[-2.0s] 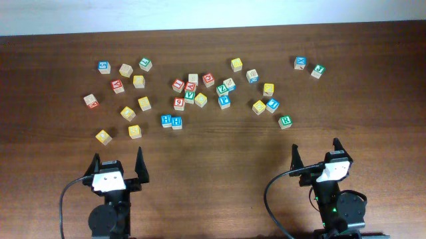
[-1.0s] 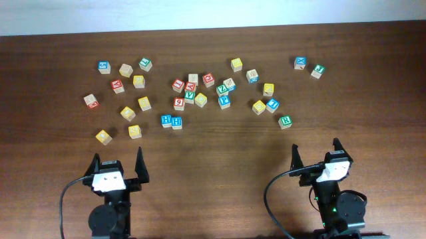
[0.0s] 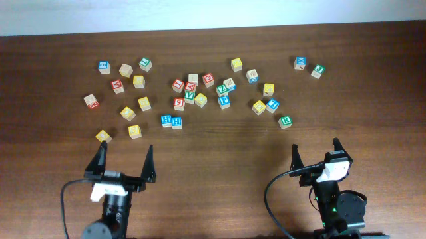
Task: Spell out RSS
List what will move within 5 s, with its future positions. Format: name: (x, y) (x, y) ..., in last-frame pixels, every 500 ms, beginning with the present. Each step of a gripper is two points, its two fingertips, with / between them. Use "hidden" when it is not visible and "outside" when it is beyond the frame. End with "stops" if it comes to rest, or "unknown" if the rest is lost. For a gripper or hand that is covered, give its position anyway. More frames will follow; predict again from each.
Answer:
robot's left gripper: (108, 142)/(148, 147) (138, 95)/(171, 104) (133, 110)/(166, 107) (128, 109)/(162, 107) (130, 119)/(163, 116) (148, 118)/(176, 114) (147, 115)/(176, 108) (152, 112)/(182, 105) (80, 129)/(110, 107) stops

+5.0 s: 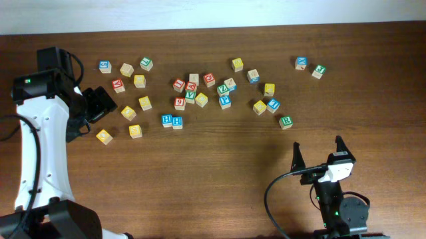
green R block: (286, 122) (286, 122) (286, 122) (286, 122) (286, 122) (284, 123) (280, 124) (274, 125) (271, 125) (247, 124) (220, 129)
robot's right gripper: (296, 144)/(331, 140) (294, 168)/(325, 139) (278, 115)/(308, 104) (260, 117)/(285, 121) (282, 120)/(303, 119) (275, 127)/(287, 125) (268, 125)/(276, 124) (265, 123)/(283, 122) (265, 125)/(274, 126) (260, 125)/(265, 126) (196, 136)/(201, 136)

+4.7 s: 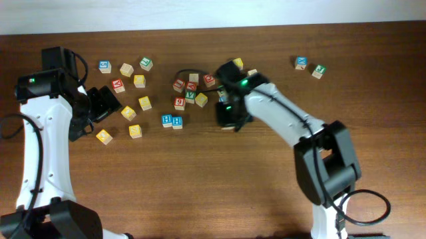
green R block: (228, 123) (214, 133) (201, 142) hidden (203, 142) stops
robot's left gripper: (87, 130)/(117, 108) (87, 130)/(117, 108) (87, 130)/(117, 108) (87, 130)/(117, 108) (87, 130)/(117, 108) (87, 130)/(117, 108) (87, 127)/(117, 105) (110, 138)/(140, 123) (123, 134)/(140, 128) (125, 132)/(139, 128) (129, 134)/(136, 132)
robot's right gripper: (220, 124)/(225, 123) (195, 142)/(202, 141) (194, 142)/(203, 141) (220, 98)/(236, 100) (227, 114)/(251, 114) (310, 87)/(340, 101) (359, 98)/(392, 112) stops

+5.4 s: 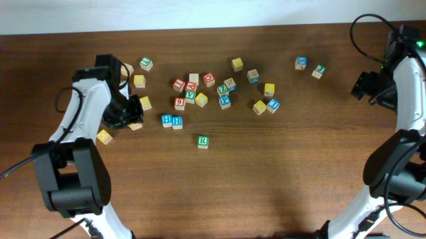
yellow S block: (134, 123) (206, 133) (228, 142) (221, 142) (213, 139) stops
yellow S block: (144, 103) (144, 103) (144, 103) (144, 103) (144, 103) (144, 103) (144, 103) (144, 103) (144, 103) (146, 98) (147, 93)
robot's left gripper: (132, 124)/(138, 122) (203, 134)/(210, 133) (223, 143)/(230, 143) (214, 145)/(223, 144) (206, 139)/(214, 138) (208, 139)/(216, 139) (206, 137)/(220, 137) (164, 87)/(183, 82) (129, 101)/(146, 94) (137, 105)/(151, 101) (141, 105)/(147, 103)

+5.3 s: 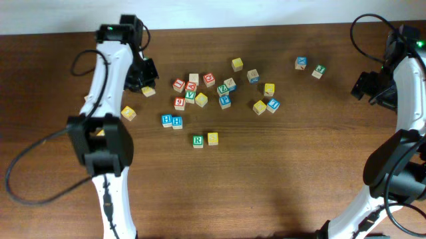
yellow S block: (148, 90) (219, 126) (229, 139) stops
robot's left gripper: (145, 92)/(151, 90) (233, 128)/(240, 128) (221, 138)/(229, 138) (222, 141)/(235, 141) (184, 99)/(208, 93) (123, 106)/(158, 89) (100, 107)/(133, 86) (62, 118)/(92, 92) (93, 122)/(126, 104) (122, 128)/(153, 118) (142, 127)/(175, 121)
robot's right gripper: (360, 98)/(393, 112) (360, 98)/(393, 112) (360, 98)/(393, 112) (360, 98)/(393, 112) (360, 98)/(393, 112) (360, 98)/(393, 112) (360, 98)/(393, 112) (360, 98)/(393, 112) (360, 98)/(393, 112) (330, 95)/(356, 115) (315, 112)/(347, 123)

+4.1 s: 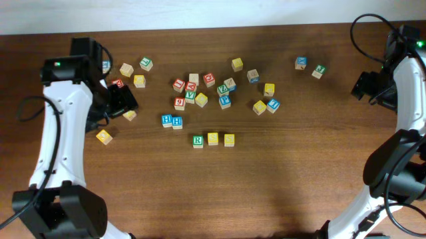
robot's left gripper: (100, 125)/(132, 109) (128, 128)/(158, 119) (142, 126)/(175, 120) (160, 124)/(160, 124) (173, 136)/(173, 136) (185, 140)/(185, 140) (190, 139)/(190, 139) (193, 140)/(193, 140) (195, 151)/(195, 151) (198, 147)/(198, 147) (185, 136)/(185, 136)
robot's right gripper: (360, 98)/(393, 112) (322, 100)/(345, 119) (319, 128)/(355, 136) (290, 139)/(290, 139) (251, 136)/(251, 136) (240, 141)/(240, 141) (229, 141)/(229, 141) stops

